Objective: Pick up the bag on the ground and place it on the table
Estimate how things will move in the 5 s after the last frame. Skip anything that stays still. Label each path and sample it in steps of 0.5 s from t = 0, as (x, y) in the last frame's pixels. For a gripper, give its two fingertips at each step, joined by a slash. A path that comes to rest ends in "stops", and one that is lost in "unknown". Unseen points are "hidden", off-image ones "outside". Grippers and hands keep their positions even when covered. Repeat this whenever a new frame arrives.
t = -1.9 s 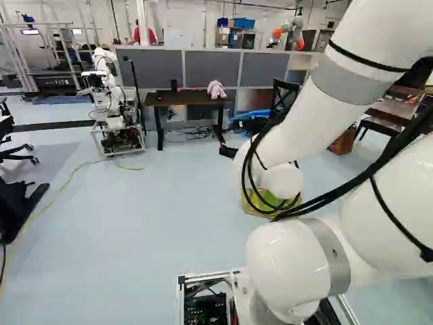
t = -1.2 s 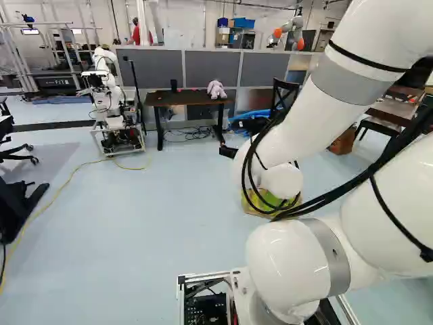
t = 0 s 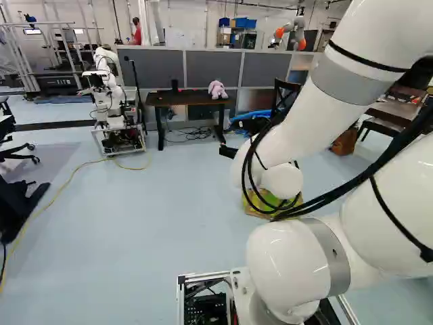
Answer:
yellow and green tote bag: (273, 198) (269, 200) (262, 202) (249, 207) (234, 213) (227, 221) (225, 230) stops
black gripper with orange tips: (249, 175)/(257, 169) (249, 175)/(257, 169) (249, 175)/(257, 169) (249, 175)/(257, 169) (249, 175)/(257, 169) (249, 175)/(257, 169) (247, 171)/(255, 166) (239, 161)/(247, 156) (231, 154)/(239, 149) (217, 162)/(230, 154) (210, 171)/(222, 163)

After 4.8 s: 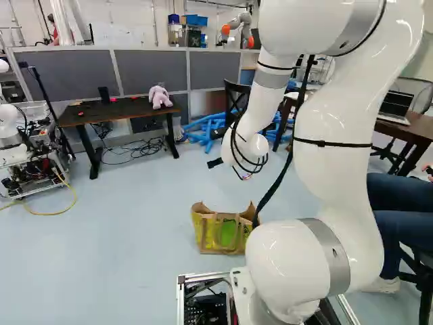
black gripper with orange tips: (209, 167)/(224, 158) (211, 177)/(218, 170) (214, 188)/(219, 180) (218, 198)/(221, 190) (220, 205)/(222, 197) (223, 211)/(225, 203) (225, 216)/(226, 208) (225, 220)/(226, 211) (225, 223)/(226, 214) (225, 226)/(226, 217) (225, 229)/(226, 220)

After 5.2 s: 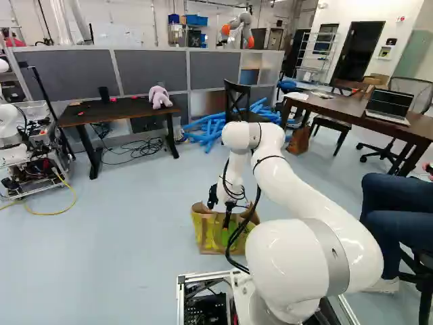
yellow and green tote bag: (225, 230) (225, 230) (225, 231) (225, 230) (226, 225) (225, 223) (224, 221) (223, 224) (222, 228) (223, 228) (225, 225)
black gripper with orange tips: (225, 230)/(226, 221) (225, 232)/(226, 223) (226, 225)/(227, 223) (226, 223)/(227, 221) (226, 219)/(227, 217) (225, 218)/(226, 216) (224, 216)/(225, 214) (223, 219)/(224, 217) (221, 223)/(222, 221) (221, 222)/(223, 220) (223, 218)/(224, 216)

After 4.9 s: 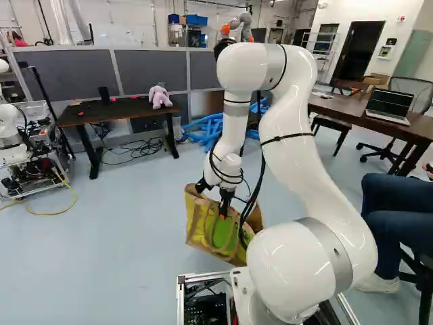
yellow and green tote bag: (224, 225) (227, 223) (232, 218) (236, 209) (237, 200) (236, 194) (235, 188) (235, 183) (234, 178) (234, 173) (234, 167)
black gripper with orange tips: (222, 219)/(223, 217) (225, 215)/(226, 213) (229, 210)/(230, 208) (233, 201)/(234, 199) (233, 191)/(234, 189) (232, 184)/(233, 182) (231, 177)/(232, 175) (230, 172)/(232, 170) (229, 166)/(230, 164) (229, 160)/(230, 158) (228, 154)/(229, 152)

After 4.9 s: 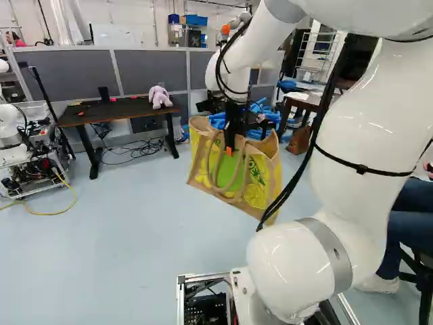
yellow and green tote bag: (235, 169) (230, 160) (225, 152) (223, 145) (224, 139) (224, 134) stops
black gripper with orange tips: (229, 155)/(230, 153) (224, 148)/(226, 146) (219, 140)/(221, 138) (218, 132)/(220, 130) (219, 125)/(221, 123) (219, 121)/(221, 119) stops

